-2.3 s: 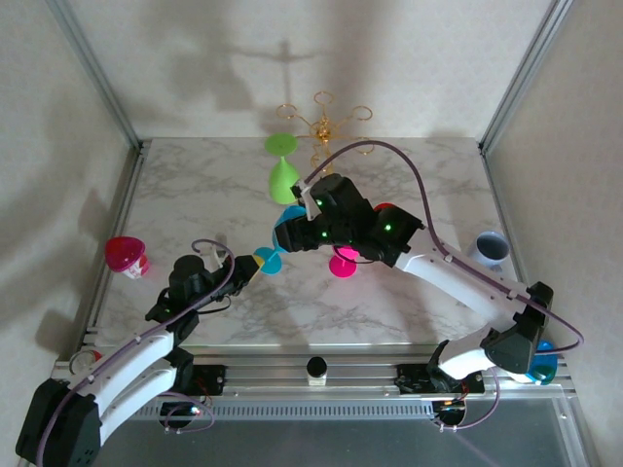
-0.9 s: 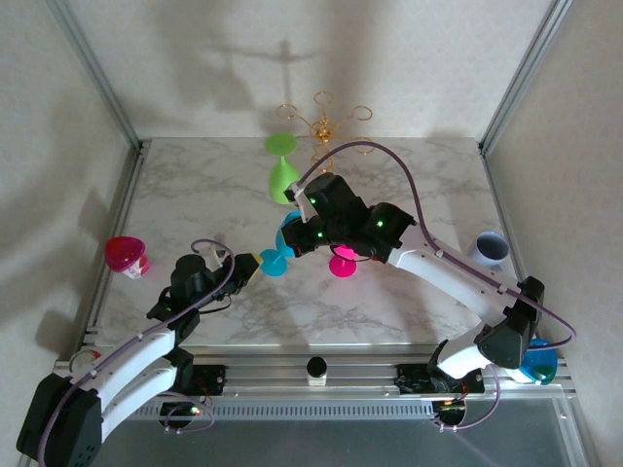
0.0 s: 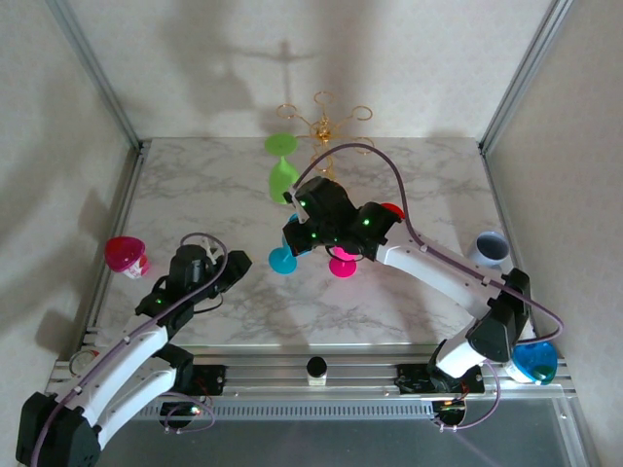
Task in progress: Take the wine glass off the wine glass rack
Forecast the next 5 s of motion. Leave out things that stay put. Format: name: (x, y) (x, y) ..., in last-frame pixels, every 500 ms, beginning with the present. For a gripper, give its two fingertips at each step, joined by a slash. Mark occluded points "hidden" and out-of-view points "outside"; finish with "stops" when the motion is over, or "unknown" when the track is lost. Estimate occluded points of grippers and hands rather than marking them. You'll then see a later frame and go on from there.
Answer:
blue plastic wine glass: (297, 240) (305, 245) (308, 248) stops
robot's left gripper: (242, 264)/(249, 257) (235, 263)/(244, 256) (235, 264)/(244, 258) (235, 265)/(245, 258) (235, 265)/(245, 258) (235, 261)/(245, 254) (237, 211)/(248, 203) (247, 150)/(259, 139) (258, 148)/(268, 138) (262, 149)/(271, 141) (266, 144)/(270, 139)
robot's right gripper: (289, 234)/(289, 234) (289, 244)/(290, 244) (294, 247)/(294, 247) (295, 248)/(295, 248) (293, 250)/(297, 248) (288, 248)/(300, 242) (296, 203)/(312, 198) (313, 182)/(330, 181) (318, 178)/(335, 178) stops

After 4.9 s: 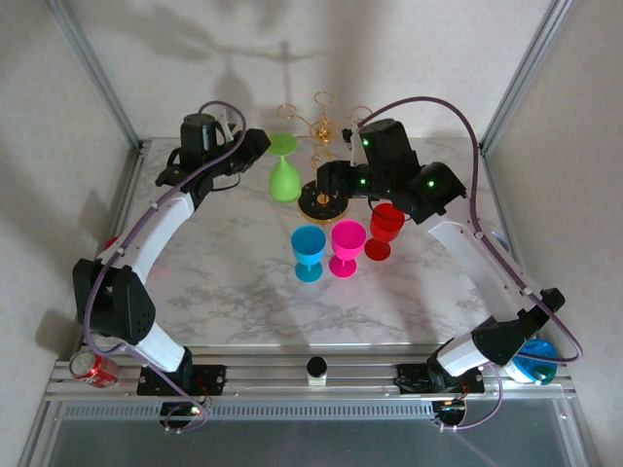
green plastic wine glass: (283, 170) (282, 167) (281, 163) (279, 159) (285, 154) (288, 149) (289, 145) (286, 143) (282, 140) (255, 158) (227, 176)
robot's left gripper: (265, 146)/(271, 140) (267, 142)/(269, 139) (268, 139)/(269, 139) (269, 133)/(270, 132) (272, 128)/(272, 128) (275, 119)/(275, 119) (279, 119)/(279, 119) (281, 114)/(281, 114) (274, 114)/(274, 114) (249, 116)/(250, 116) (215, 131)/(215, 131)

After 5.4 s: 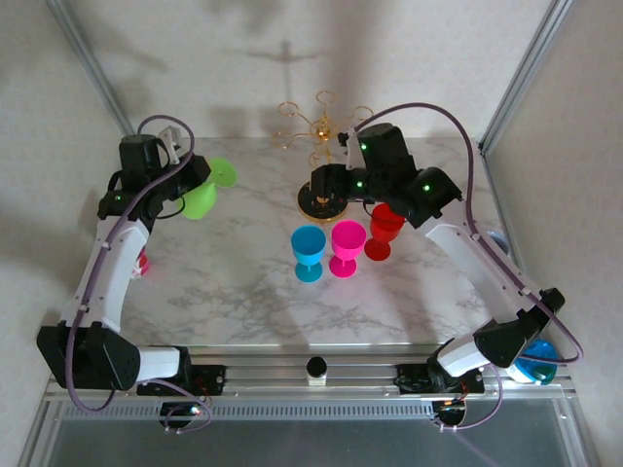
green plastic wine glass: (205, 191) (203, 203) (200, 214) (199, 226) (208, 237) (217, 247) (224, 257) stops
robot's left gripper: (207, 164)/(207, 164) (214, 180)/(214, 180) (235, 210)/(236, 210) (242, 235)/(242, 235) (245, 253)/(245, 253) (247, 275)/(247, 276) (248, 291)/(248, 291) (242, 292)/(242, 292) stops
robot's right gripper: (312, 182)/(326, 183) (305, 197)/(319, 196) (307, 197)/(322, 196) (304, 188)/(319, 187) (296, 184)/(311, 182) (282, 193)/(296, 188) (253, 213)/(267, 203) (233, 230)/(246, 216) (220, 245)/(232, 229) (211, 253)/(223, 236) (212, 256)/(220, 243)

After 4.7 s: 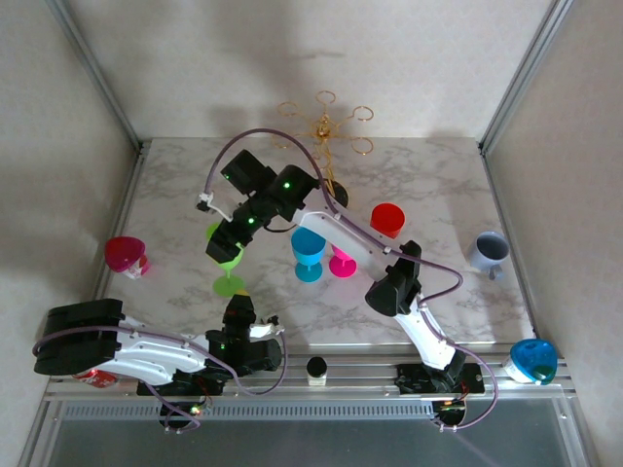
green plastic wine glass: (226, 256) (226, 256) (227, 256) (228, 254) (237, 233) (249, 214) (260, 213) (271, 211) (274, 213) (274, 218) (273, 221)
robot's right gripper: (211, 257)/(222, 239) (213, 256)/(219, 246) (216, 251)/(217, 251) (217, 250)/(217, 249) (219, 233)/(219, 233) (243, 198)/(243, 198) (256, 190)/(256, 190) (259, 200)/(259, 200) (260, 203)/(260, 203) (258, 208)/(258, 208) (255, 214)/(263, 210)

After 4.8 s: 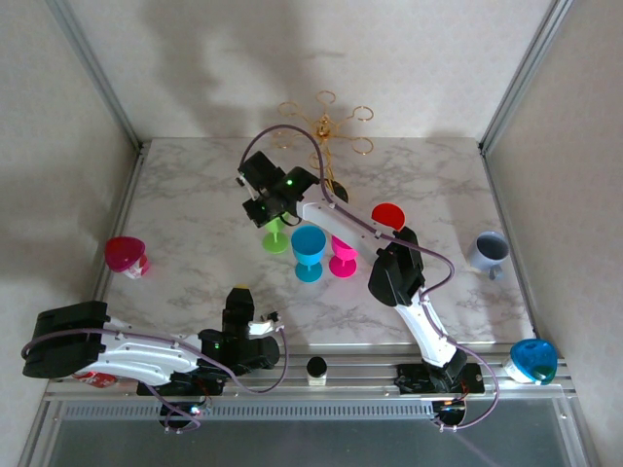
robot's left gripper: (242, 284)/(241, 292) (242, 284)/(241, 292) (250, 273)/(253, 281) (233, 218)/(251, 224) (160, 168)/(188, 162) (145, 169)/(182, 154) (145, 186)/(181, 171) (149, 207)/(183, 192) (152, 218)/(185, 204) (154, 232)/(187, 218) (156, 232)/(189, 219)
robot's right gripper: (257, 213)/(261, 211) (255, 214)/(265, 208) (254, 197)/(268, 189) (288, 180)/(305, 173) (385, 173)/(404, 174) (414, 184)/(447, 193) (424, 195)/(457, 204) (429, 201)/(462, 211) (428, 212)/(460, 222) (425, 220)/(457, 230) (413, 226)/(446, 232)

